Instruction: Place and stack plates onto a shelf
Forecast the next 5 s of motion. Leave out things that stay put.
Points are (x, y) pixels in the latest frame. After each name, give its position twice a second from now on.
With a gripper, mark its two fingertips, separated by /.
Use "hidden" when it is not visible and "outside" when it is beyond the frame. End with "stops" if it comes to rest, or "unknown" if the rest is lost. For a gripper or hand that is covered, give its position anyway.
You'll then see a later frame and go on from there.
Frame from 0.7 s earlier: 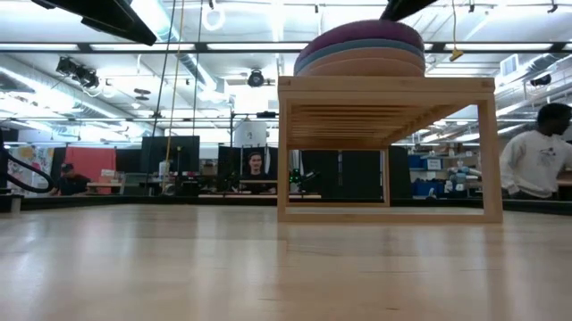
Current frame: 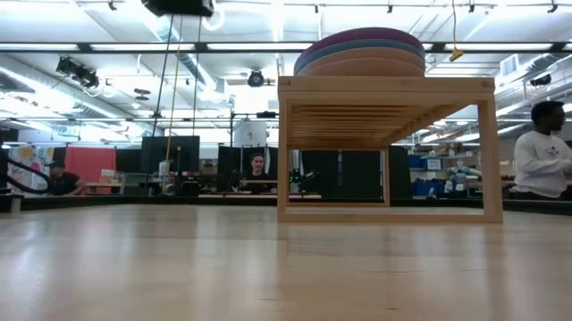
robot's left gripper: (209, 16)/(200, 3) outside (157, 10)/outside (143, 38)/(135, 28) (142, 37)/(133, 25) (152, 60)/(145, 50) (155, 77)/(152, 69) (156, 78)/(153, 70) (156, 82)/(152, 75) (156, 82)/(152, 77) (156, 77)/(153, 72)
robot's right gripper: outside outside outside outside outside outside/(471, 5) (475, 25)/(459, 41) (460, 61)/(448, 73) (459, 62)/(448, 73) (450, 78)/(441, 88) (450, 78)/(441, 88)

